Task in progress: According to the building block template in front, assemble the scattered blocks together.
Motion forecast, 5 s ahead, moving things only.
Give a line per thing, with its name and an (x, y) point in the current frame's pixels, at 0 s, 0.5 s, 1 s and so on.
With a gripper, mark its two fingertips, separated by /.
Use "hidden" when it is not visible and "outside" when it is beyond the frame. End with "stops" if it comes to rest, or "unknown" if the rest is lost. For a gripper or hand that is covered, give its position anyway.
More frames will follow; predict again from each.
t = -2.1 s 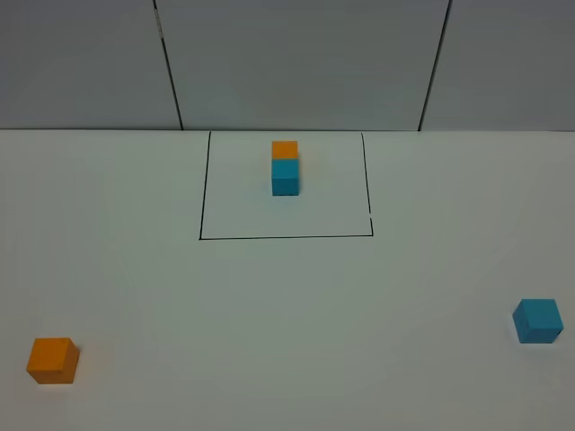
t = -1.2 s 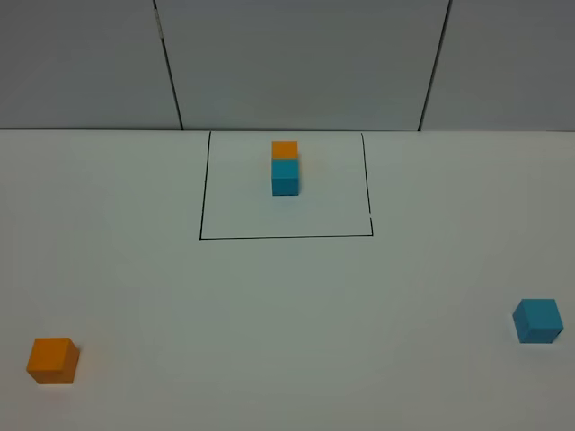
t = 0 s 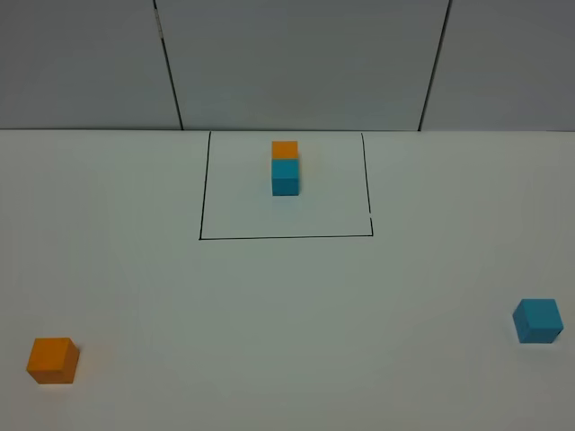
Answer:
left gripper: outside outside outside outside outside (14, 358)/(9, 307) (25, 363)/(26, 312) (36, 369)/(43, 317) (46, 376)/(56, 324) (46, 381)/(58, 329) (46, 385)/(60, 336)

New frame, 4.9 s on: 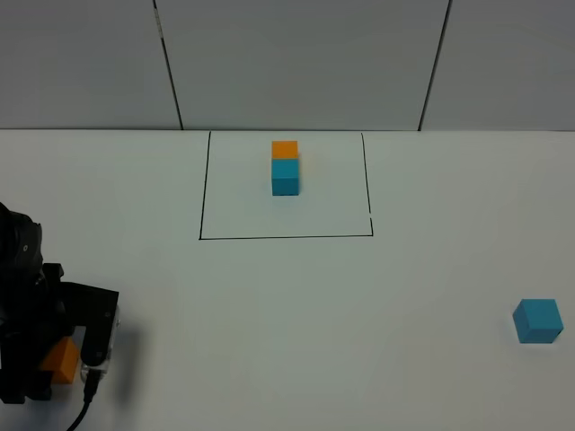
orange cube: (53, 361) (56, 356) (66, 348) (78, 340) (153, 285) (203, 280) (240, 295) stops
left gripper: (46, 386)/(60, 334) (50, 375)/(60, 341) (59, 362)/(68, 335) (72, 354)/(80, 327) (149, 300)/(155, 272) (199, 295)/(205, 268) (237, 311)/(242, 283) (240, 313)/(244, 284) (238, 319)/(245, 280) (236, 325)/(246, 275) (237, 316)/(244, 263)

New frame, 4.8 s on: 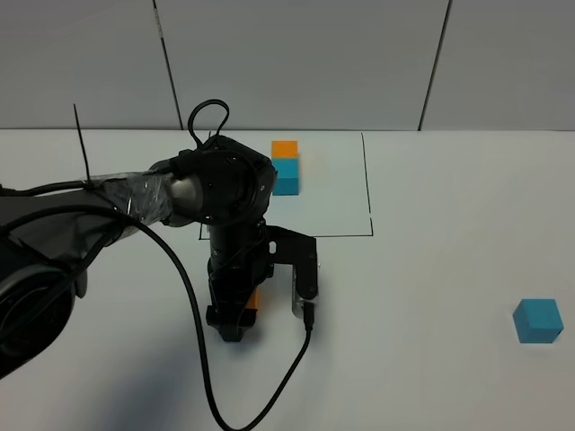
left gripper: (236, 326)/(246, 273) (237, 306)/(242, 253) (233, 292)/(243, 244) (228, 280)/(244, 238) (216, 268)/(234, 228) (190, 260)/(206, 216) (149, 293)/(165, 250) (91, 365)/(106, 322) (56, 394)/(73, 346) outside outside

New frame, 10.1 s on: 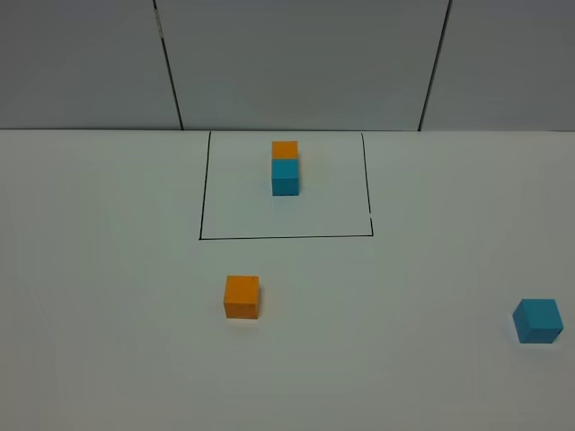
right gripper: outside outside outside outside outside outside outside (572, 347)/(568, 295) (544, 355)/(531, 304) (549, 346)/(535, 296) (547, 344)/(535, 299)

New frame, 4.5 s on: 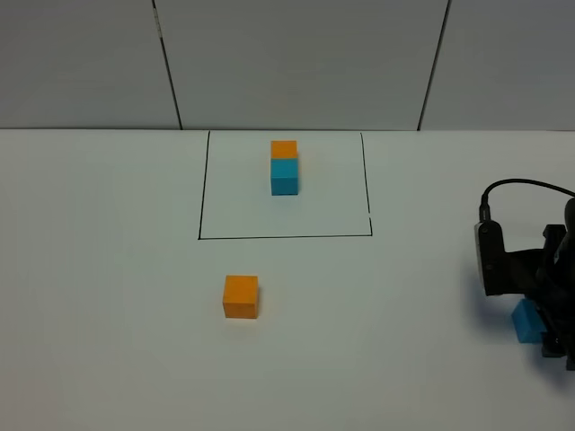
blue cube: (537, 321) (537, 321) (537, 321) (520, 313) (467, 292) (385, 273) (337, 298) (302, 302) (293, 298) (285, 303) (288, 302)
right gripper: (549, 347)/(535, 296) (548, 344)/(535, 299) (546, 341)/(534, 302) (527, 331)/(517, 298) (472, 307)/(465, 279) (388, 289)/(384, 261) (338, 313)/(337, 285) (304, 317)/(303, 289) (294, 314)/(294, 286) (286, 320)/(286, 291) (289, 318)/(288, 289)

